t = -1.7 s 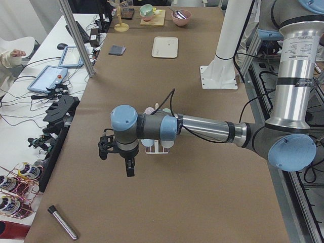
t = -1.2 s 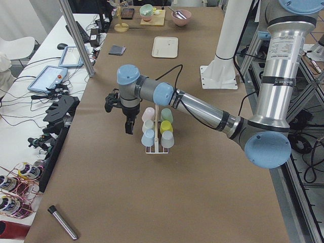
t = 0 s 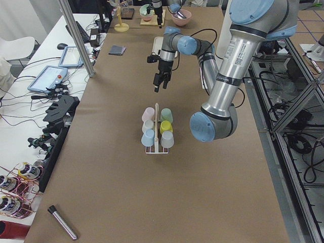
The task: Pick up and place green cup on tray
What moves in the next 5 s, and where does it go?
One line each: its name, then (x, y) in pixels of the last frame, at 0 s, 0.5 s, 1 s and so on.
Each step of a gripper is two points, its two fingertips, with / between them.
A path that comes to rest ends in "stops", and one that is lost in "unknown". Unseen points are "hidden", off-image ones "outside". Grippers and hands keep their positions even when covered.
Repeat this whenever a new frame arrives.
robot's left gripper: (156, 92)/(164, 89) (164, 88)/(174, 92) (173, 88)/(183, 96) (174, 88)/(184, 96) (171, 92)/(179, 100) (169, 101)/(178, 110) (169, 104)/(178, 113) (165, 105)/(173, 114) (162, 108)/(170, 118) (162, 111)/(170, 120) (162, 113)/(171, 123)
robot's right gripper: (162, 29)/(163, 24) (163, 33)/(164, 28) (165, 38)/(166, 33) (166, 39)/(167, 36) stops

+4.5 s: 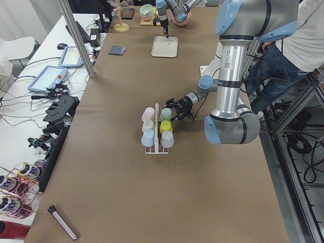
green cup: (167, 115) (167, 115) (167, 114) (167, 114) (167, 114) (167, 114) (167, 114) (166, 113) (166, 110) (165, 105) (165, 101)
cream tray: (165, 47) (164, 46) (164, 46) (164, 44) (164, 43) (161, 48) (159, 53) (161, 62) (163, 69) (165, 74) (167, 79)
robot's left gripper: (162, 111)/(170, 120) (162, 113)/(171, 123) (162, 115)/(170, 125) (160, 115)/(168, 124) (160, 115)/(167, 124) (160, 116)/(167, 124) (160, 116)/(166, 123) (160, 114)/(166, 121) (160, 110)/(166, 117) (160, 107)/(166, 114) (159, 102)/(165, 109)
robot's right gripper: (168, 38)/(168, 38) (168, 38)/(168, 37) (168, 35)/(168, 35) (168, 33)/(168, 33) (168, 32)/(168, 32) (163, 34)/(163, 34) (160, 42)/(160, 42) (162, 52)/(162, 52) (166, 58)/(166, 57) (167, 62)/(167, 62) (168, 65)/(168, 65)

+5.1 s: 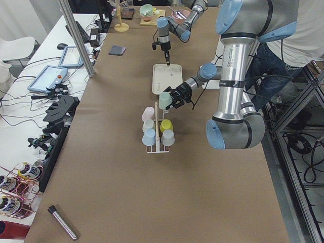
green cup: (165, 100) (162, 94) (159, 89) (156, 83) (155, 80) (153, 77) (154, 80) (154, 82) (156, 78) (157, 76) (158, 74)
robot's left gripper: (159, 102)/(165, 109) (159, 96)/(165, 103) (154, 85)/(160, 92) (150, 83)/(156, 91) (148, 78)/(155, 85) (147, 73)/(153, 78) (147, 72)/(153, 75) (148, 79)/(155, 79) (149, 74)/(156, 72) (152, 75)/(158, 71) (154, 73)/(159, 69)
robot's right gripper: (168, 66)/(168, 65) (168, 66)/(168, 66) (166, 66)/(167, 63) (160, 54)/(161, 51) (154, 43)/(154, 40) (157, 30)/(156, 25) (162, 21)/(161, 16) (164, 15)/(163, 11) (166, 13)/(165, 9) (166, 10)/(165, 6) (163, 6)/(164, 1)

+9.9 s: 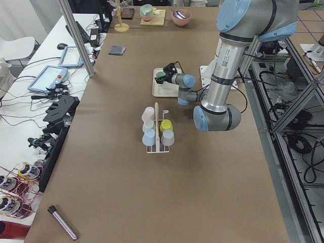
robot's left gripper: (156, 78)/(163, 73) (156, 76)/(164, 70) (154, 72)/(163, 66) (148, 64)/(157, 58) (135, 70)/(143, 64) (120, 85)/(127, 76) (102, 109)/(108, 98) (95, 132)/(100, 118) (97, 151)/(101, 135) (116, 167)/(119, 150) (132, 173)/(133, 155)

